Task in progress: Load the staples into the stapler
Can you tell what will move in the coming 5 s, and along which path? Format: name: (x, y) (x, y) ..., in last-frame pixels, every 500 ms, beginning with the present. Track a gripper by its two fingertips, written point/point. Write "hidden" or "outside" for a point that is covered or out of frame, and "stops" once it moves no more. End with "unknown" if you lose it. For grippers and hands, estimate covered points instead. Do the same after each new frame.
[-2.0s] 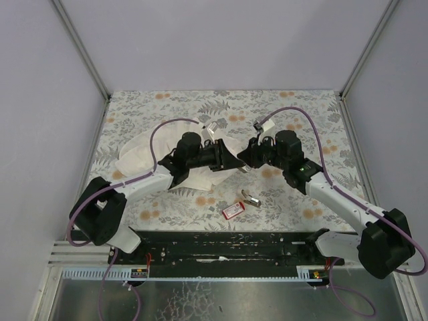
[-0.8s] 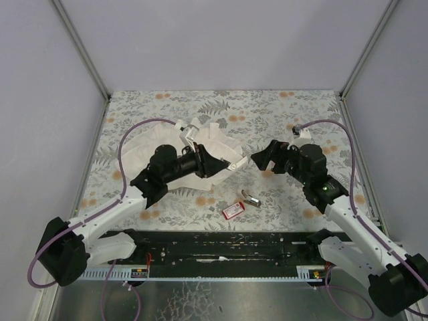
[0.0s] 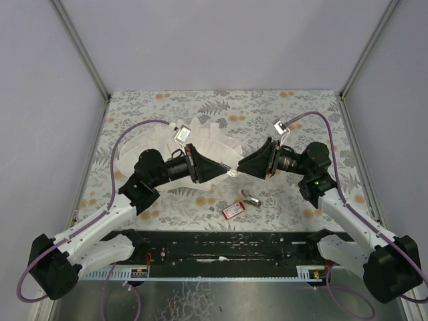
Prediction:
small white stapler: (231, 171) (233, 174) (245, 169) (260, 171) (264, 179) (266, 184) (268, 187) hidden hidden (265, 181) (265, 181)
robot's left gripper: (225, 168)/(227, 169) (225, 169)/(227, 171) (195, 146)/(210, 152) (162, 136)/(184, 137) (153, 139)/(177, 140) (154, 140)/(178, 140) (155, 140)/(179, 141) (156, 141)/(180, 141) (155, 142)/(178, 141) (150, 141)/(174, 139) (149, 141)/(173, 139)
robot's right gripper: (238, 168)/(239, 163) (239, 169)/(239, 166) (246, 165)/(248, 163) (262, 168)/(267, 167) (263, 175)/(268, 173) (261, 177)/(270, 174) (260, 175)/(273, 171) (255, 173)/(263, 171) (214, 197)/(221, 191) (201, 208)/(208, 201) (205, 210)/(211, 204)

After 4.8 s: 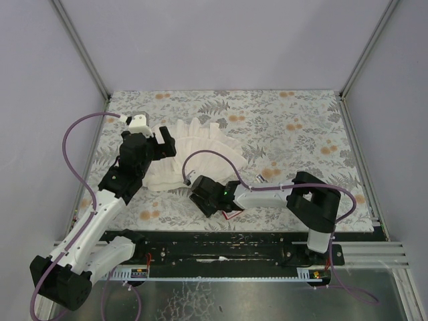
robot's left gripper: (149, 141)/(173, 139) (149, 141)/(173, 139) (149, 141)/(173, 139) (149, 141)/(173, 139) (161, 158)/(182, 154) (191, 167)/(199, 166) (211, 169)/(212, 171) (216, 167)/(216, 168) (216, 167)/(216, 167) (223, 185)/(224, 185) (222, 200)/(223, 200)
robot's right gripper: (204, 210)/(210, 204) (207, 210)/(211, 205) (208, 208)/(211, 205) (208, 208)/(211, 205) (212, 194)/(214, 193) (217, 162)/(219, 161) (212, 159)/(212, 159) (212, 161)/(212, 160) (213, 162)/(214, 161) (224, 164)/(234, 159) (239, 167)/(252, 160)

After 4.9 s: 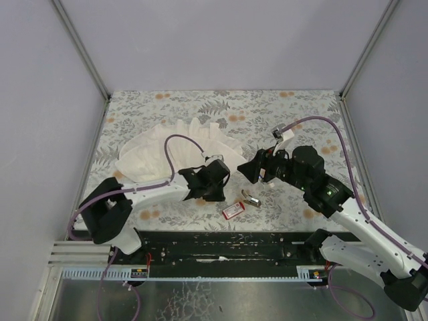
robot's left gripper: (222, 199)/(224, 199) (217, 205)/(218, 205) (217, 205)/(224, 205) (212, 198)/(225, 197) (151, 140)/(172, 134) (137, 140)/(160, 135) stops
robot's right gripper: (238, 167)/(251, 161) (242, 167)/(256, 161) (244, 167)/(259, 161) (242, 174)/(256, 170) (215, 195)/(225, 189) (216, 203)/(224, 198) (215, 202)/(221, 198) (216, 201)/(221, 198) (217, 201)/(220, 199) (217, 202)/(221, 200) (221, 193)/(223, 192)

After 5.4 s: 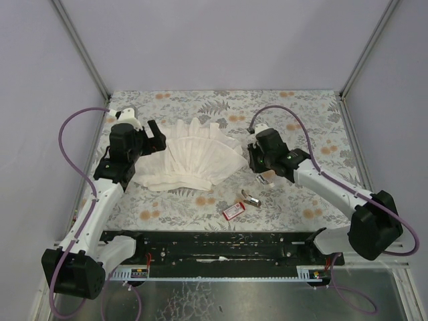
robot's left gripper: (143, 140)/(165, 136) (157, 141)/(177, 140) stops
robot's right gripper: (250, 166)/(253, 165) (259, 173)/(262, 172) stops

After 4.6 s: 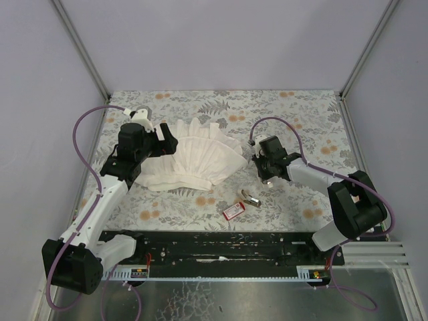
robot's right gripper: (260, 175)/(262, 174) (260, 175)/(262, 174) (261, 175)/(263, 174) (266, 175)/(268, 174) (265, 177)/(271, 175) (260, 163)/(270, 160) (218, 208)/(225, 200) (205, 210)/(215, 205) (200, 216)/(211, 212) (203, 216)/(213, 214) (204, 217)/(211, 215)

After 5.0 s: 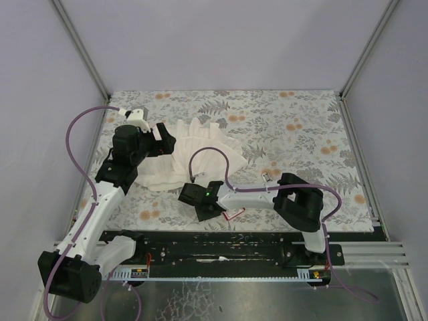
robot's left gripper: (155, 139)/(175, 138) (155, 139)/(175, 138) (155, 139)/(176, 139) (172, 156)/(187, 153) (206, 168)/(210, 166) (217, 164)/(217, 164) (216, 163)/(216, 163) (216, 164)/(216, 164) (215, 179)/(216, 179) (212, 208)/(213, 208) (212, 212)/(214, 212)
robot's right gripper: (204, 217)/(211, 215) (205, 214)/(209, 213) (207, 213)/(209, 212) (219, 175)/(222, 175) (217, 157)/(219, 157) (213, 160)/(214, 160) (212, 159)/(213, 159) (213, 160)/(214, 160) (223, 164)/(232, 161) (230, 174)/(240, 171) (231, 175)/(242, 173)

